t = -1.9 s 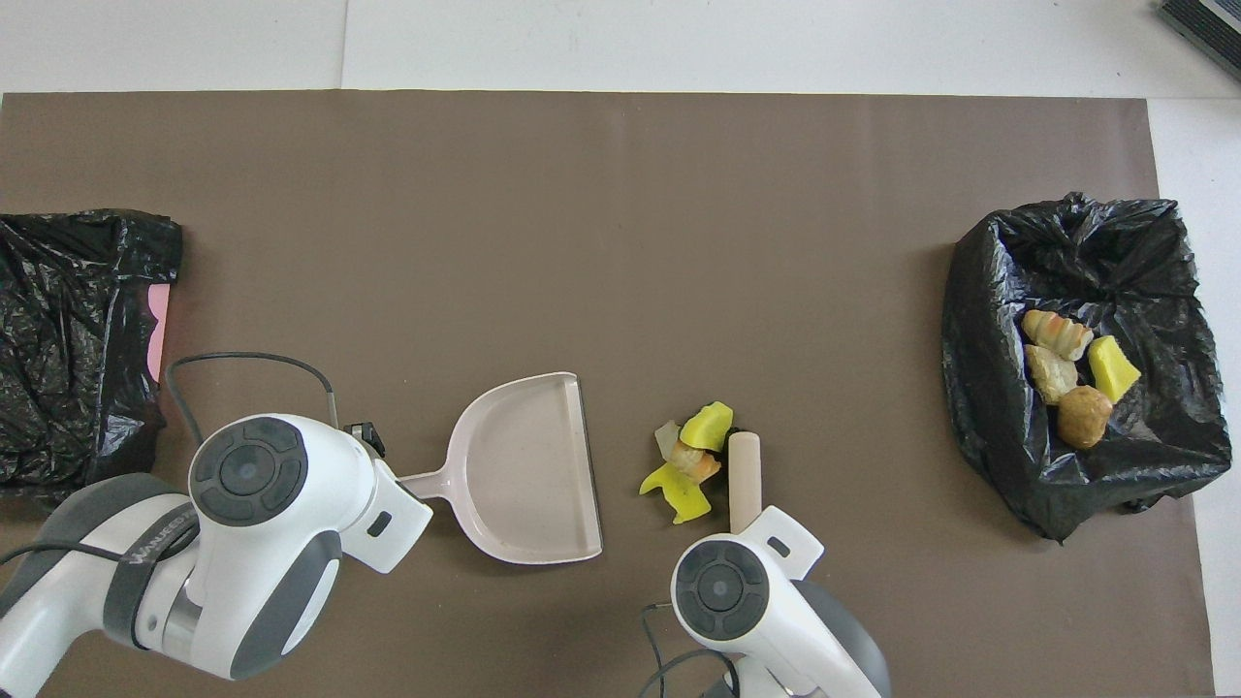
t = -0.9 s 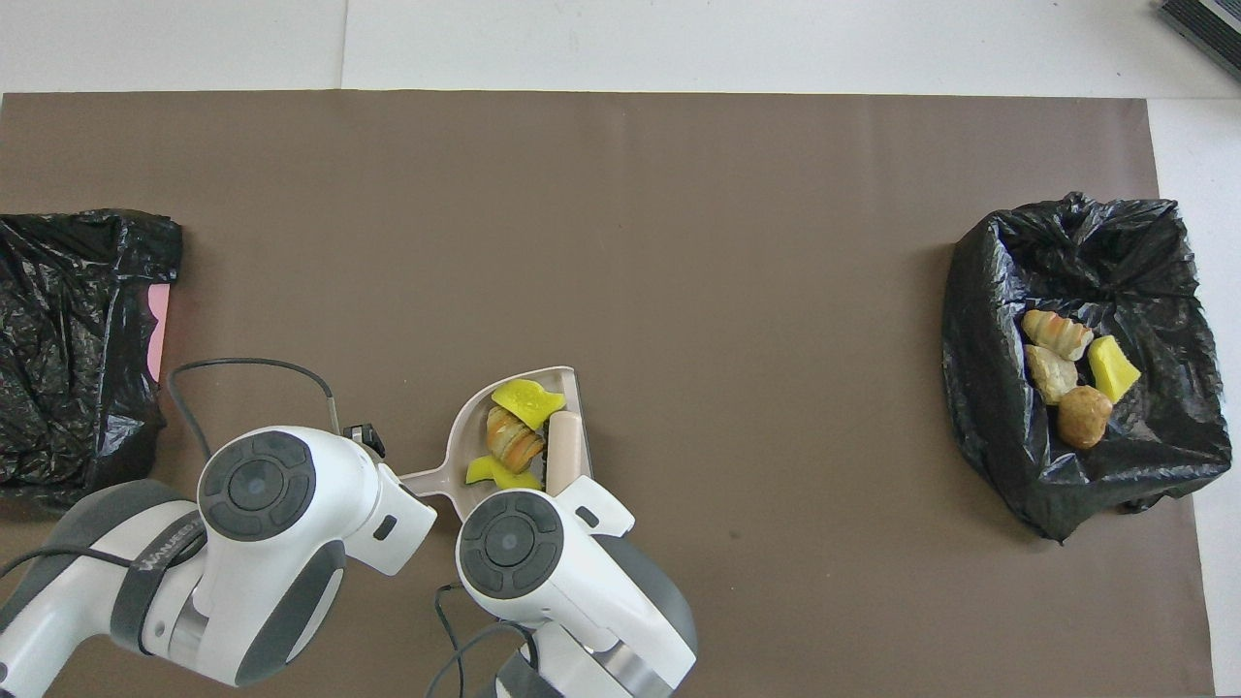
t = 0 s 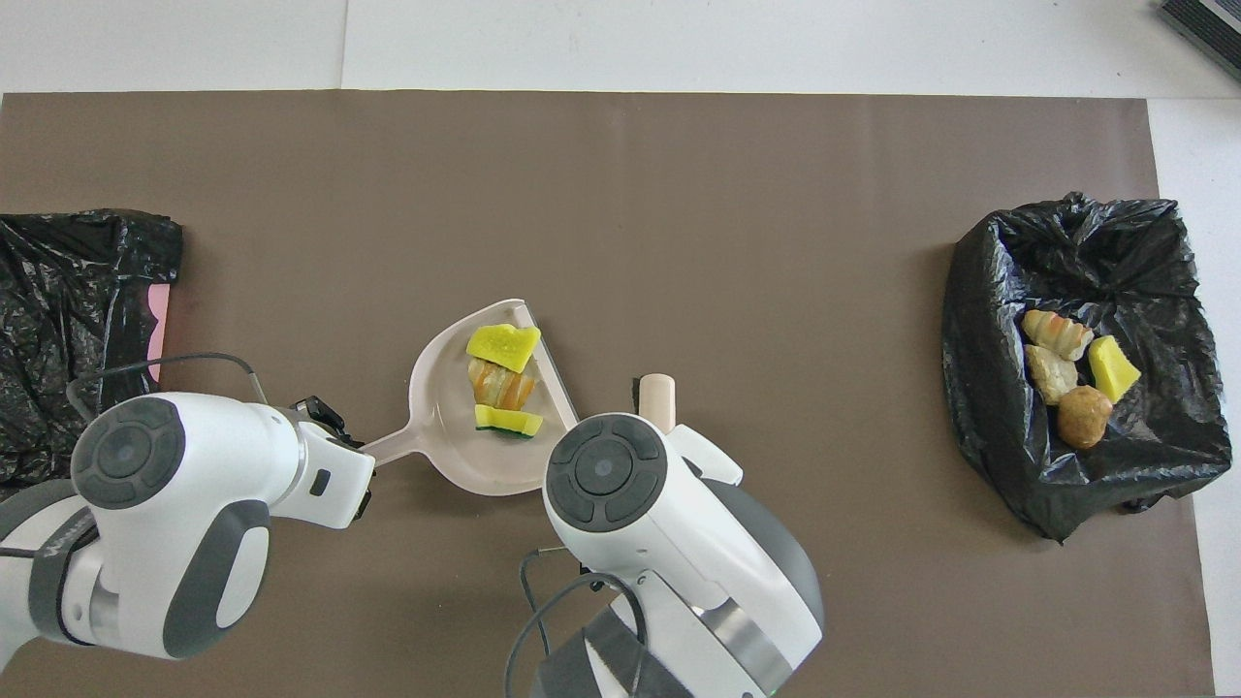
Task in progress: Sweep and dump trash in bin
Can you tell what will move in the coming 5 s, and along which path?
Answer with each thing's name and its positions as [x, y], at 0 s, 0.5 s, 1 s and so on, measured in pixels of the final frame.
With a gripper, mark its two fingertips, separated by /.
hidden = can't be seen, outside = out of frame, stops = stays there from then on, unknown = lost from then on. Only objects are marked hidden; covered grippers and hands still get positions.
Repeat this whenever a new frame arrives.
beige dustpan: [477, 405] [349, 344] [179, 307] [41, 315] [8, 376] [11, 424] hidden hidden hidden [18, 256] [128, 219]
beige hand brush: [655, 504] [605, 548] [566, 578] stops
yellow sponge piece: [504, 345] [360, 279] [181, 241] hidden hidden [16, 326] [17, 333] [13, 332] [9, 345] [6, 359] [6, 359]
striped bread roll: [502, 384] [366, 321] [194, 282] [42, 282] hidden [6, 372] [26, 379] [33, 380] [25, 385] stops
yellow and green sponge piece: [508, 421] [380, 356] [212, 315] [60, 319] hidden [6, 438] [9, 443] [20, 440] [19, 445] stops
robot's left gripper: [365, 470]/[356, 447] [233, 429]/[217, 407] [55, 419]/[36, 399] outside outside outside outside outside outside outside outside
robot's right gripper: [678, 571]/[654, 573] [624, 609]/[602, 611] [581, 632]/[561, 633] [583, 630]/[563, 631] [588, 629]/[568, 630] [591, 628]/[562, 629] [605, 600]/[531, 598] [636, 537]/[551, 545] [780, 440]/[685, 466] [917, 365]/[819, 394] [1064, 324]/[962, 341]

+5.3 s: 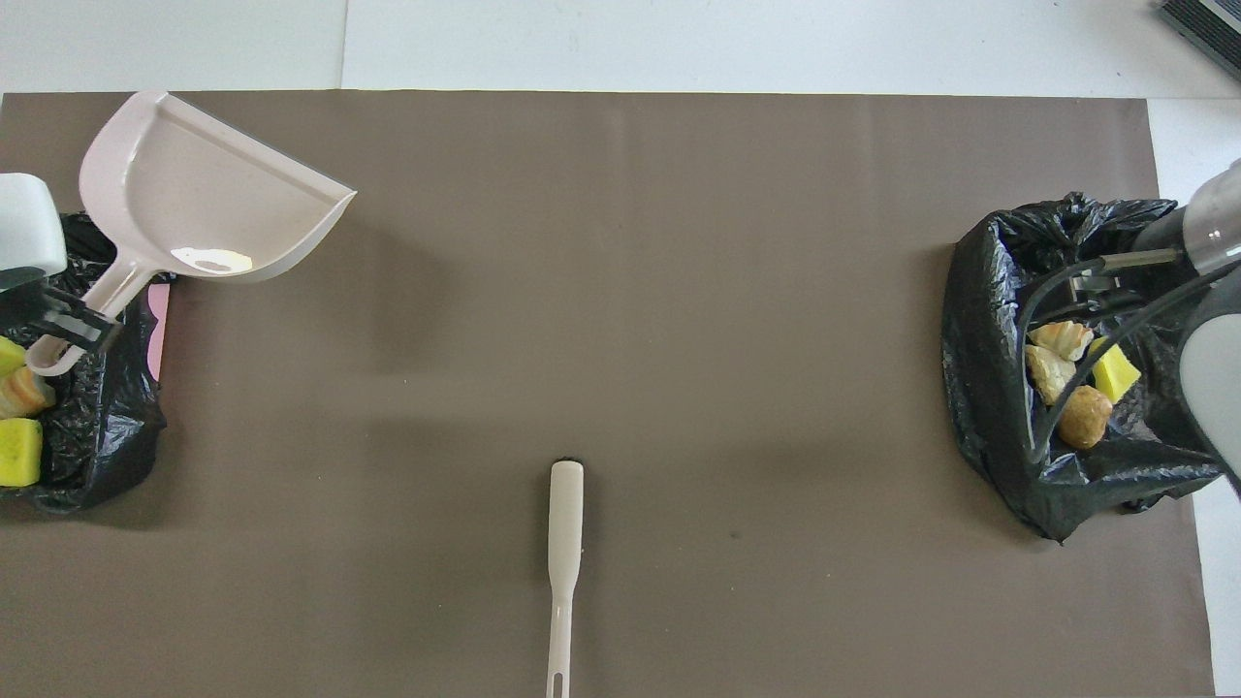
beige dustpan: [190, 205] [416, 230] [559, 255] [576, 259] [585, 268] stops
robot's left gripper: [104, 329]/[75, 315] [379, 351]/[351, 343] [542, 372]/[517, 367] [568, 360]/[544, 357] [592, 373]/[568, 372] [601, 357]/[554, 360] [526, 318]/[449, 327] [354, 320]/[269, 319] [229, 333]/[136, 325] [146, 339]/[33, 329] [113, 350]/outside
robot's right gripper: [1131, 310]/[1026, 318] [1209, 307]/[1102, 305] [1238, 308]/[1127, 306] outside/[1144, 337] outside/[1143, 357] outside/[1139, 358] outside/[1135, 354] outside/[1137, 325] stops

